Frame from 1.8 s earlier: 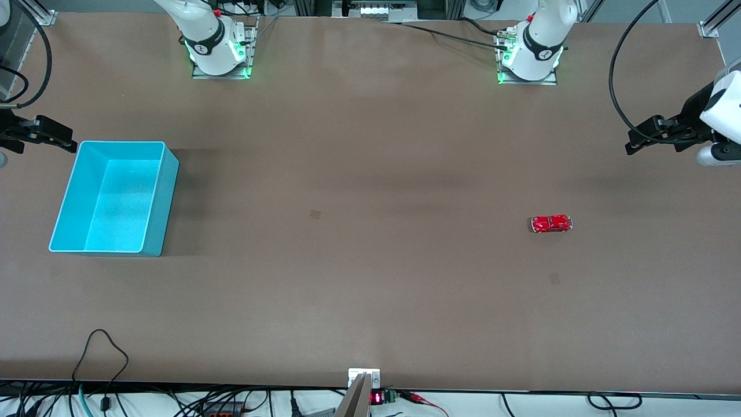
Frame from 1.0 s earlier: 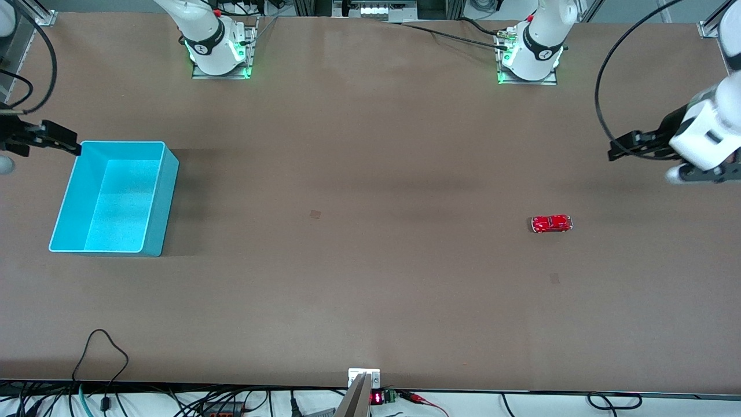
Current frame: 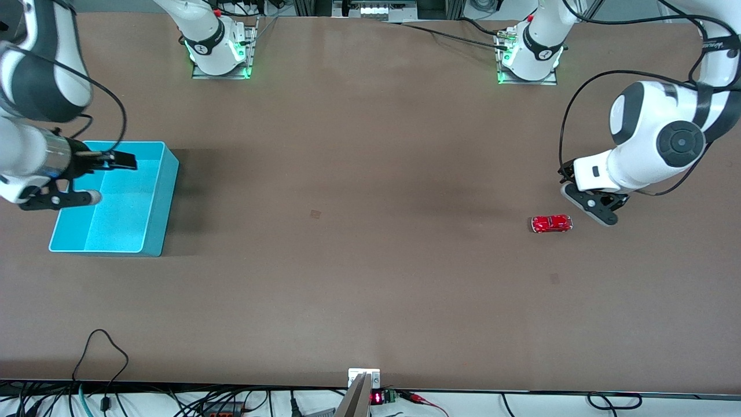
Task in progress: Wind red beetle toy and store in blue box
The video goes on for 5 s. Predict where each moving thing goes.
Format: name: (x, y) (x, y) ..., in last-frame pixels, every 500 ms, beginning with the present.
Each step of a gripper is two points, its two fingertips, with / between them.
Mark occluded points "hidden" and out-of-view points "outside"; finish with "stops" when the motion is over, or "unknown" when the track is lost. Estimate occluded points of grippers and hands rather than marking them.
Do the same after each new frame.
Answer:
red beetle toy car: (551, 224) (551, 224) (551, 224) (551, 224) (551, 224) (551, 222) (551, 221) (552, 221) (570, 220) (598, 218) (569, 217)
robot's left gripper: (564, 181)/(592, 202) (563, 193)/(577, 222) (558, 200)/(566, 229) (556, 208)/(563, 237) (551, 206)/(556, 231) (551, 213)/(554, 227) (551, 213)/(554, 227) (552, 213)/(554, 227) (562, 213)/(565, 226) (599, 211)/(601, 225) (605, 201)/(606, 228)
robot's right gripper: (95, 170)/(134, 166) (128, 187)/(163, 183) (154, 192)/(187, 191) (167, 198)/(199, 197) (170, 199)/(202, 198) (171, 198)/(202, 199) (171, 198)/(202, 199) (171, 198)/(202, 199) (170, 199)/(201, 200) (173, 201)/(204, 202) (206, 199)/(237, 196)

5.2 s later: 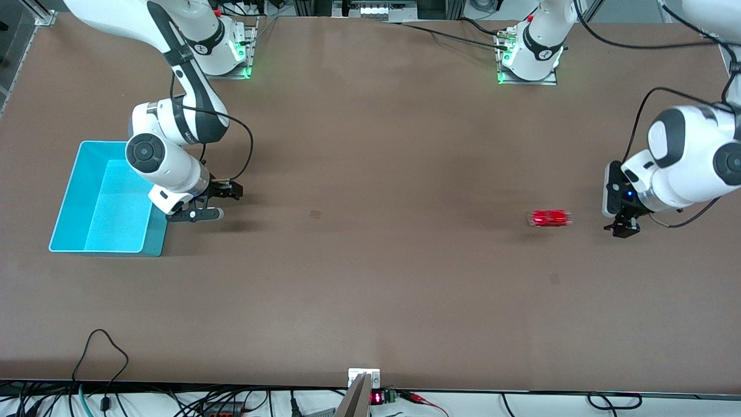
red beetle toy car: (550, 218) (424, 219) (295, 218) (219, 217) (197, 216) (191, 215) (191, 215) (191, 215) (191, 215) (192, 215) (195, 222)
robot's left gripper: (608, 195)/(607, 227) (589, 194)/(592, 227) (579, 205)/(605, 233) (599, 212)/(638, 226) (618, 210)/(658, 211) (633, 198)/(676, 196) (624, 178)/(666, 176) (614, 169)/(655, 167) (609, 163)/(651, 163) (625, 156)/(669, 156) (624, 152)/(667, 152)
robot's right gripper: (204, 199)/(236, 197) (206, 204)/(237, 202) (205, 205)/(236, 204) (197, 207)/(229, 207) (189, 215)/(221, 209) (168, 223)/(194, 202) (157, 226)/(173, 198) (176, 227)/(186, 197) (188, 229)/(196, 201) (189, 227)/(196, 202) (190, 227)/(194, 213)

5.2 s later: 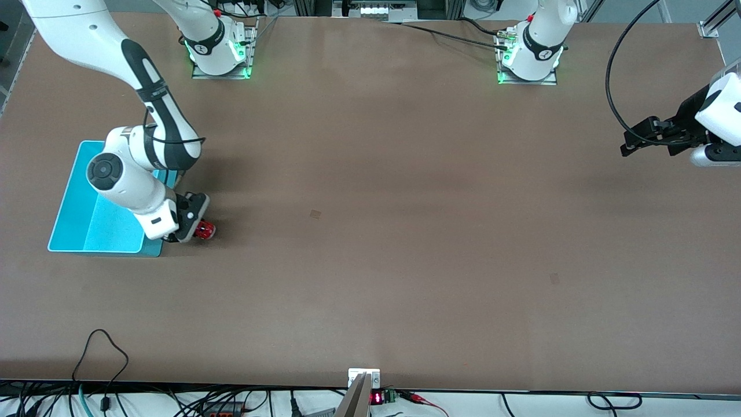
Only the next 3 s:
red beetle toy car: (197, 227) (186, 224) (166, 209) (145, 194) (129, 182) stops
robot's right gripper: (193, 235)/(200, 221) (177, 227)/(189, 216) (97, 213)/(114, 208) (112, 191)/(127, 189) (122, 184)/(136, 183) (112, 183)/(136, 183) (58, 184)/(94, 183)

